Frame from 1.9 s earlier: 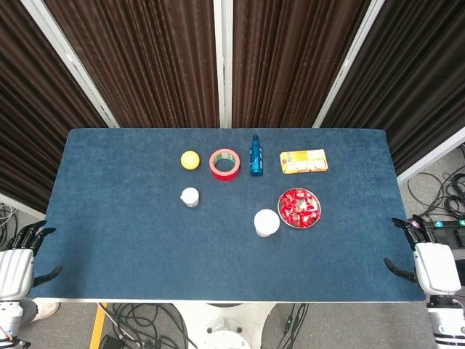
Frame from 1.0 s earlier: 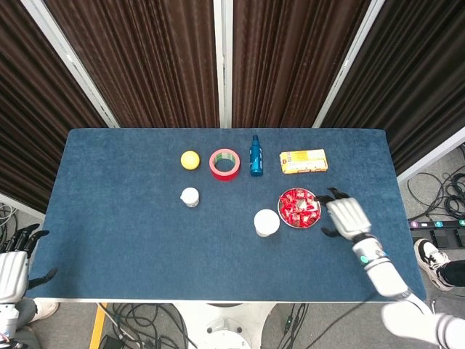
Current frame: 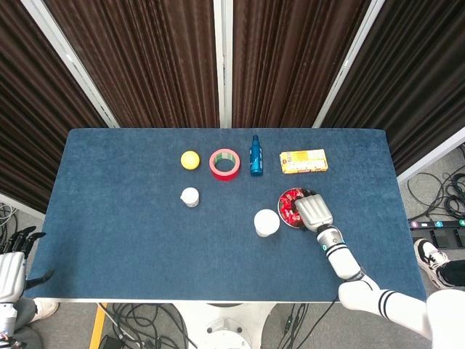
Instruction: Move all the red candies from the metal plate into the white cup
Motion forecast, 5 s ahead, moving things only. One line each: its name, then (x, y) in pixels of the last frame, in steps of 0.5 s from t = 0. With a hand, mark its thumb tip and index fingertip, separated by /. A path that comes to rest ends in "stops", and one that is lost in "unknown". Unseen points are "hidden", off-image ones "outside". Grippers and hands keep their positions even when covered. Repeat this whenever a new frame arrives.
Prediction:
red wrapped candy: (294, 217) (293, 216) (294, 211) (283, 210) (264, 218) (258, 220) (262, 227) stops
left robot hand: (54, 270)/(46, 233) (53, 271)/(44, 235) (52, 271)/(44, 235) (51, 272)/(43, 235) (49, 274)/(40, 238) (48, 275)/(39, 238) stops
right robot hand: (299, 224)/(292, 206) (296, 221)/(292, 207) (295, 216)/(293, 204) (283, 215)/(280, 204) (265, 222)/(261, 212) (260, 223)/(255, 213) (270, 226)/(260, 207) (301, 217)/(294, 194) (288, 214)/(280, 194) (288, 214)/(280, 196) (288, 216)/(282, 201)

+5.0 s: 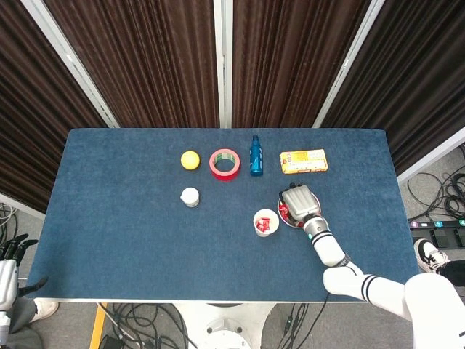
red wrapped candy: (285, 209) (288, 210) (286, 205) (276, 207) (266, 211) (263, 218) (264, 223) stops
red wrapped candy: hidden hidden hidden hidden (312, 204) (312, 204) hidden (310, 198) (309, 196) stops
right robot hand: (288, 216)/(282, 201) (292, 215)/(287, 203) (289, 209)/(286, 199) (279, 210)/(274, 201) (269, 215)/(263, 205) (266, 217)/(260, 207) (287, 216)/(280, 200) (312, 219)/(307, 200) (312, 221)/(308, 204) (309, 221)/(305, 204) (307, 221)/(304, 205)

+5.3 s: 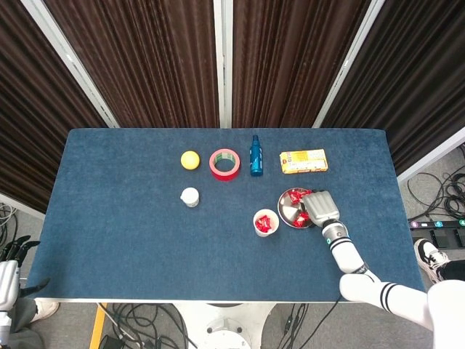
red wrapped candy: (304, 215) (301, 214) (299, 210) (288, 210) (270, 218) (265, 222) stops
red wrapped candy: (299, 222) (293, 219) (291, 218) (291, 217) hidden hidden (293, 216) (292, 217) (291, 217) (291, 216) (287, 213)
right robot hand: (304, 222)/(302, 205) (304, 219)/(302, 208) (300, 214)/(299, 205) (285, 213)/(283, 204) (268, 221)/(263, 209) (280, 222)/(272, 205) (298, 222)/(292, 204) (294, 222)/(289, 208) (294, 222)/(288, 209) (295, 221)/(289, 208) (290, 218)/(285, 206)

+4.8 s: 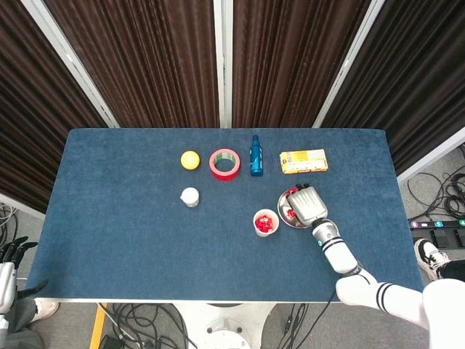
red wrapped candy: (292, 214) (279, 212) (267, 219) stops
red wrapped candy: hidden hidden (308, 206) hidden (308, 206) (303, 208) (298, 209) hidden (297, 210) stops
red wrapped candy: hidden hidden (302, 196) hidden (301, 195) (297, 196) (294, 199) hidden (292, 195) stops
right robot hand: (296, 219)/(289, 207) (283, 217)/(278, 205) (273, 225)/(262, 209) (294, 214)/(284, 188) (312, 216)/(307, 196) (308, 218)/(302, 200) (302, 219)/(297, 200) (295, 220)/(290, 201) (301, 220)/(297, 202) stops

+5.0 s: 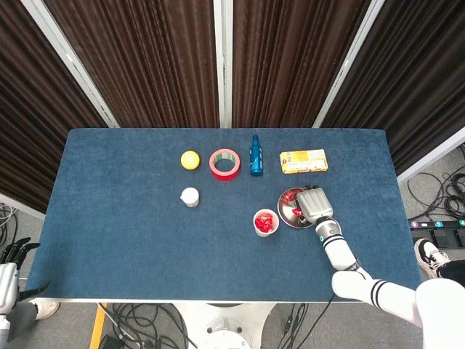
red wrapped candy: (297, 212) (295, 213) (291, 206) (276, 214) (267, 222) stops
red wrapped candy: (294, 194) (296, 193) hidden (304, 197) (304, 197) (303, 197) (301, 198) (299, 203) (301, 204) (302, 206) hidden
right robot hand: (300, 217)/(296, 204) (297, 217)/(294, 207) (292, 211)/(289, 199) (277, 220)/(273, 208) (272, 226)/(263, 212) (294, 216)/(286, 197) (308, 212)/(303, 191) (303, 217)/(297, 196) (307, 214)/(301, 195) (304, 214)/(298, 195) (303, 215)/(297, 197)

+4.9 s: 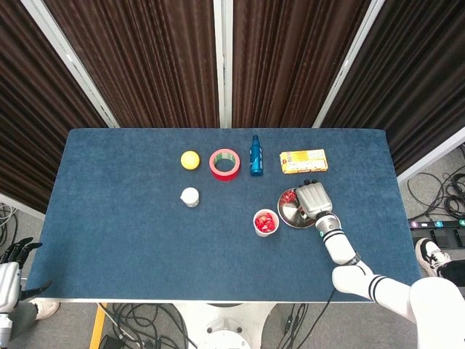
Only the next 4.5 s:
red wrapped candy: hidden (303, 206) (302, 210) (298, 211) (296, 212) (294, 213) (297, 208) (275, 213) (264, 220) (264, 219)
right robot hand: (303, 214)/(296, 196) (304, 216)/(299, 199) (306, 220)/(301, 203) (302, 219)/(298, 205) (298, 219)/(295, 207) (296, 218)/(294, 209) (298, 213)/(296, 204) (275, 218)/(272, 207) (265, 225)/(260, 214) (315, 213)/(310, 195)

